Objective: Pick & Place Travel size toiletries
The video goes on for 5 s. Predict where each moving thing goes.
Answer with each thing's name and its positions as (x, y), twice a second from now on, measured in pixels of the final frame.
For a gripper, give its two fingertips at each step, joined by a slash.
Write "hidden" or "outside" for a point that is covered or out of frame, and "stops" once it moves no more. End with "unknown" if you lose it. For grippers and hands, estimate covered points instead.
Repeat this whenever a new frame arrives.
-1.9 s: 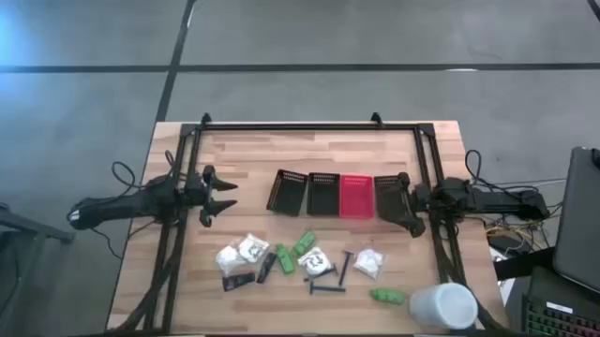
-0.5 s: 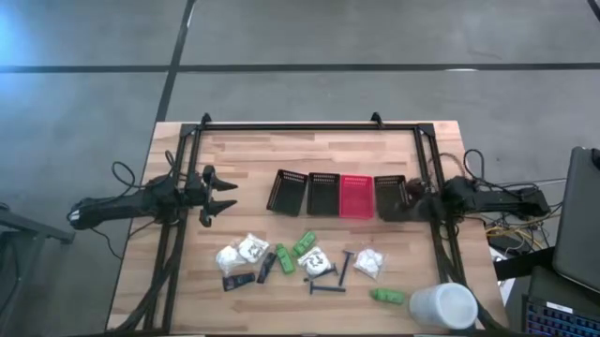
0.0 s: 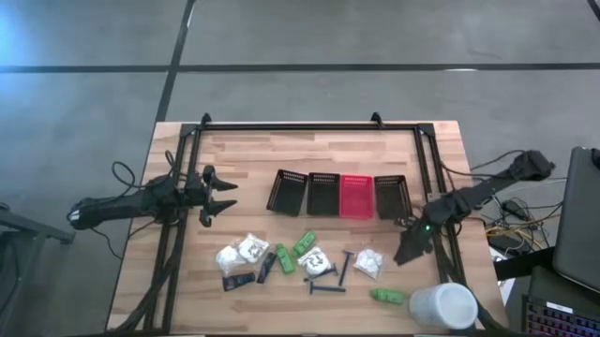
green bottle: (387, 296) (387, 296) (387, 296) (387, 296) (387, 296) (387, 296) hidden hidden hidden (397, 238) (397, 225)
robot's right gripper: (398, 268)/(395, 263) (403, 281)/(400, 265) (399, 298)/(396, 279) (394, 300)/(394, 279) (390, 303)/(389, 282) (393, 306)/(393, 285) (389, 303)/(388, 279) (385, 303)/(383, 280) (388, 297)/(386, 288) (392, 260)/(396, 254) (396, 211)/(402, 211)

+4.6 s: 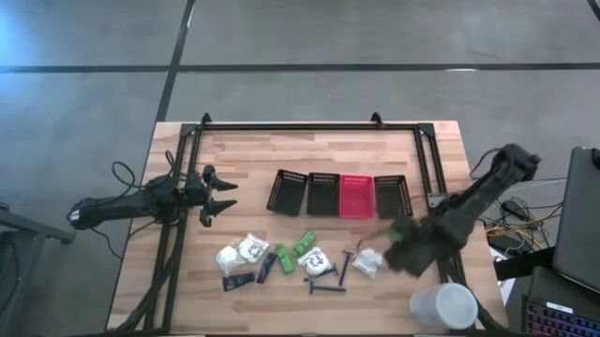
green bottle: (397, 238) (397, 222) (397, 206) (398, 198) hidden (398, 197) stops
robot's right gripper: (396, 245)/(401, 241) (393, 203)/(399, 203) (391, 196)/(399, 195) (388, 200)/(401, 198) (373, 207)/(388, 201) (358, 249)/(371, 241) (351, 266)/(362, 258) (373, 257)/(383, 247) (377, 254)/(385, 245) (365, 250)/(371, 242) (365, 254)/(367, 252)

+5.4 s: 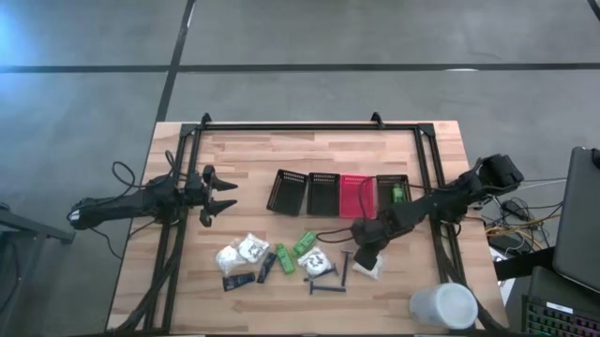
clear bag of white cotton: (368, 264) (360, 246) (350, 228) (337, 213) (334, 198) (325, 189) (320, 183) (308, 171) (308, 145) (306, 124) (305, 128)
robot's left gripper: (239, 188)/(238, 202) (239, 188)/(238, 202) (239, 188)/(238, 202) (239, 188)/(238, 202) (239, 188)/(238, 202) (233, 178)/(228, 184) (227, 160)/(226, 164) (244, 154)/(250, 170) (270, 143)/(272, 155) (291, 158)/(290, 163) (294, 144)/(295, 147)
robot's right gripper: (364, 252)/(364, 252) (360, 241)/(360, 241) (352, 223)/(352, 223) (342, 207)/(342, 207) (337, 196)/(337, 196) (329, 182)/(329, 182) (317, 174)/(317, 174) (307, 157)/(307, 157) (308, 130)/(308, 130) (308, 112)/(308, 112) (306, 116)/(306, 116)

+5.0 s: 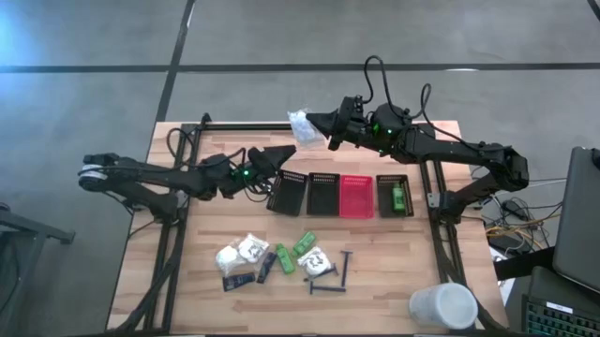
clear bag of white cotton: (305, 128) (304, 130) (304, 132) (303, 133) (303, 134) (302, 138) (303, 138) (300, 139) (300, 152) (293, 169) (291, 179)
robot's left gripper: (294, 144)/(295, 147) (295, 145)/(296, 148) (297, 147)/(298, 149) (296, 144)/(299, 148) (295, 142)/(298, 146) (294, 142)/(298, 146) (297, 146)/(298, 148) (296, 147)/(296, 148) (296, 158)/(296, 158) (291, 170)/(291, 170) (284, 174)/(284, 174)
robot's right gripper: (306, 116)/(306, 116) (305, 117)/(305, 117) (305, 119)/(305, 119) (298, 124)/(298, 124) (303, 121)/(303, 121) (304, 126)/(304, 126) (304, 124)/(304, 124) (306, 132)/(306, 132) (322, 140)/(328, 143) (329, 143)/(340, 146) (330, 147)/(339, 149)

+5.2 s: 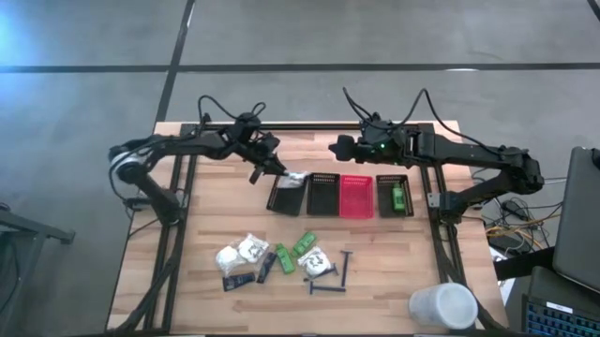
robot's left gripper: (289, 173)/(289, 173) (292, 174)/(292, 174) (291, 170)/(291, 171) (290, 167)/(290, 170) (286, 166)/(286, 171) (276, 161)/(277, 169) (275, 156)/(276, 164) (259, 167)/(260, 175) (247, 196)/(245, 205) (240, 221)/(240, 229) (224, 233)/(227, 241)
robot's right gripper: (329, 148)/(339, 150) (328, 151)/(339, 153) (329, 151)/(338, 152) (329, 153)/(340, 155) (328, 154)/(340, 157) (328, 154)/(340, 157) (328, 154)/(340, 157) (328, 154)/(341, 157) (327, 171)/(341, 173) (330, 192)/(343, 194) (327, 193)/(341, 194)

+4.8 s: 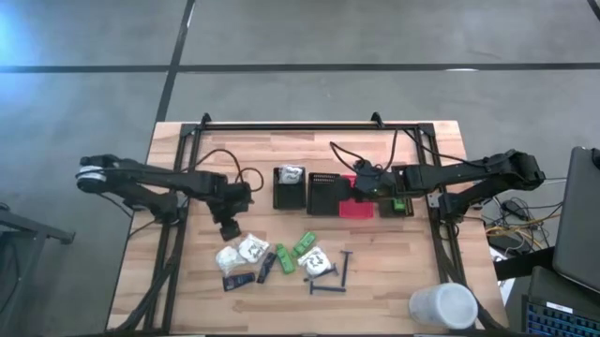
clear bag of white cotton: (230, 258) (230, 259) (230, 260) (231, 253) (231, 242) (233, 229) (251, 209) (264, 202) (259, 204) (261, 191) (264, 184)
printed bag of white cotton: (252, 248) (253, 248) (254, 248) (255, 246) (258, 244) (262, 241) stops
robot's left gripper: (231, 228)/(233, 235) (230, 236)/(233, 243) (230, 245)/(234, 250) (236, 246)/(236, 247) (232, 245)/(232, 245) (235, 223)/(235, 223) (245, 200)/(245, 200) (251, 191)/(251, 191) (247, 197)/(247, 197) (247, 181)/(247, 181) (251, 169)/(251, 169)
robot's right gripper: (327, 192)/(341, 194) (327, 193)/(341, 194) (328, 192)/(341, 192) (329, 190)/(341, 191) (328, 190)/(341, 191) (322, 191)/(333, 189) (317, 196)/(325, 194) (299, 206)/(302, 203) (295, 206)/(297, 201) (290, 184)/(294, 173) (287, 188)/(295, 169)

